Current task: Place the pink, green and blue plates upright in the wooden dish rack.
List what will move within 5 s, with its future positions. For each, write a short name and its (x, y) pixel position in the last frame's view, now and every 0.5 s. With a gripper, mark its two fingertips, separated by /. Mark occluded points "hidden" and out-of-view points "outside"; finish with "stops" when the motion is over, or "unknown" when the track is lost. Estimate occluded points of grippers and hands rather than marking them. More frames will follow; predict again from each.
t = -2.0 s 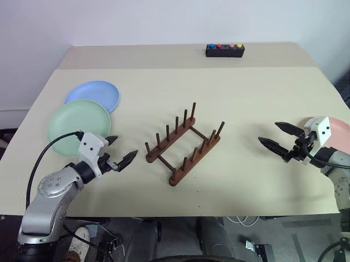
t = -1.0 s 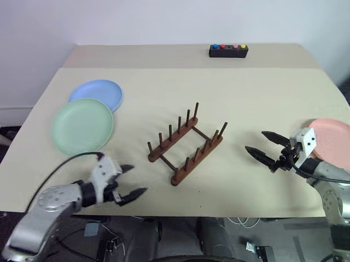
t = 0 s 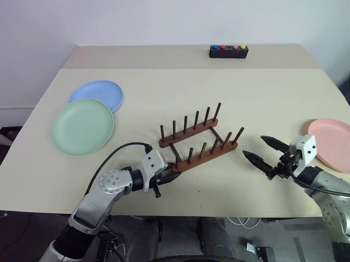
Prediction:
wooden dish rack: (199, 140) (205, 133) (220, 135) (226, 134) (227, 133) (227, 131) (224, 121) stops
left gripper: (178, 165)/(181, 173) (180, 153)/(182, 160) (188, 143)/(191, 158) (190, 132)/(194, 154) (181, 156)/(182, 158) (199, 157)/(200, 159) (196, 141)/(197, 144) (190, 138)/(191, 140) (187, 147)/(188, 149) (194, 158)/(195, 160) (198, 153)/(199, 155)
right gripper: (242, 151)/(260, 136) (244, 155)/(262, 141) (251, 160)/(270, 147) (258, 165)/(278, 152) (258, 163)/(260, 161) (250, 155)/(252, 153) (249, 142)/(251, 141) (252, 144)/(254, 142) (270, 154)/(277, 150) (303, 157)/(331, 145) (298, 156)/(327, 145)

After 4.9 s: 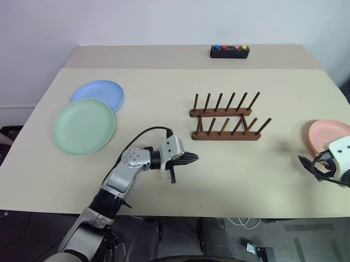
pink plate: (337, 145) (337, 145) (337, 145) (332, 101) (327, 57) (296, 55) (279, 68) (272, 78) (267, 93) (265, 100) (265, 100)
left gripper: (198, 156)/(199, 158) (198, 139)/(200, 141) (196, 138)/(197, 140) (195, 142)/(196, 144) (194, 147)/(195, 149) (196, 147)/(197, 150) (197, 147)/(198, 150) (198, 147)/(199, 150) (198, 147)/(199, 150) (196, 144)/(197, 146) (166, 123)/(173, 128)
right gripper: (298, 156)/(326, 145) (299, 157)/(327, 147) (302, 159)/(329, 148) (303, 118)/(324, 111) (303, 78)/(319, 74) (287, 68)/(300, 65) (279, 71)/(286, 70) (276, 76)/(281, 75) (277, 77)/(286, 77) (283, 68)/(311, 51) (228, 100)/(248, 70)

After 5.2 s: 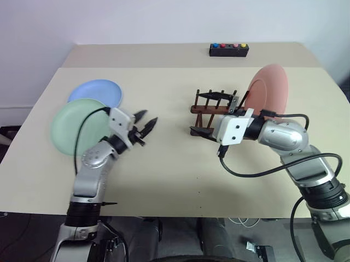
green plate: (82, 127) (85, 125) (90, 123) (94, 121) (123, 97) (154, 74) (175, 77) (182, 75) (207, 43) (227, 46) (231, 67)
left gripper: (147, 110)/(157, 117) (105, 108)/(119, 114) (84, 116)/(92, 120) (63, 124)/(66, 125) (87, 95)/(90, 95) (114, 68)/(117, 68) (133, 68)/(138, 67) (130, 70)/(142, 70) (106, 77)/(131, 80) (128, 105)/(151, 115) (148, 122)/(167, 137)
right gripper: (189, 127)/(196, 94) (186, 131)/(192, 100) (185, 134)/(191, 103) (184, 136)/(190, 106) (181, 130)/(187, 101) (177, 125)/(182, 97) (175, 123)/(176, 106) (181, 113)/(180, 108) (198, 78)/(206, 74) (219, 70)/(232, 67) (226, 79)/(239, 77)

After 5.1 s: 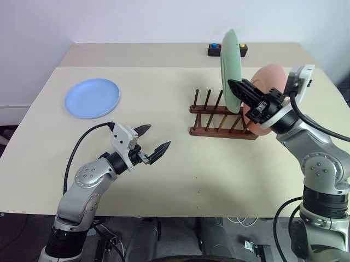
green plate: (231, 71) (238, 82) (239, 88) (238, 93) (237, 98) stops
blue plate: (92, 98) (92, 98) (92, 98) (92, 98) (92, 98) (92, 98) (92, 98) (97, 93) (128, 68) (175, 44) (184, 49)
left gripper: (151, 125)/(171, 141) (151, 125)/(171, 141) (152, 125)/(171, 141) (152, 124)/(172, 141) (116, 115)/(137, 125) (60, 104)/(80, 103) (62, 107)/(73, 105) (70, 97)/(75, 96) (93, 59)/(97, 58) (137, 27)/(141, 25) (142, 31)/(156, 30)
right gripper: (227, 80)/(241, 79) (231, 79)/(252, 78) (230, 74)/(254, 68) (231, 68)/(253, 57) (210, 87)/(228, 66) (174, 122)/(185, 88) (168, 126)/(177, 92) (169, 128)/(178, 95) (173, 120)/(181, 87) (178, 104)/(186, 73) (182, 99)/(184, 82)

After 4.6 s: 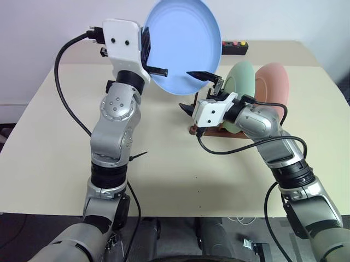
blue plate: (182, 46) (185, 49) (183, 48) (186, 45) (195, 53) (205, 68) (207, 87) (208, 90) (208, 93) (208, 96) (208, 96)
left gripper: (143, 28)/(148, 27) (142, 32)/(158, 30) (77, 17)/(114, 13) (91, 63)/(123, 72) (139, 109)/(158, 129) (155, 123)/(171, 145) (156, 123)/(171, 144) (157, 121)/(174, 141) (159, 121)/(176, 141) (159, 119)/(176, 140) (140, 121)/(158, 139)
right gripper: (179, 103)/(186, 72) (183, 98)/(184, 85) (181, 93)/(180, 87) (182, 78)/(190, 74) (190, 72)/(204, 70) (200, 79)/(214, 77) (194, 82)/(217, 74) (193, 83)/(218, 67) (196, 93)/(219, 73) (207, 99)/(228, 73) (241, 111)/(263, 84)

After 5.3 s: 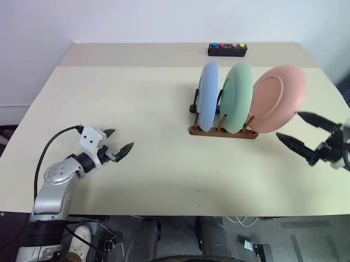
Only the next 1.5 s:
left gripper: (115, 129)/(134, 142) (114, 132)/(132, 145) (113, 131)/(131, 144) (121, 138)/(138, 151)
right gripper: (276, 133)/(296, 112) (270, 148)/(290, 132) (275, 146)/(296, 127) (305, 120)/(308, 117)

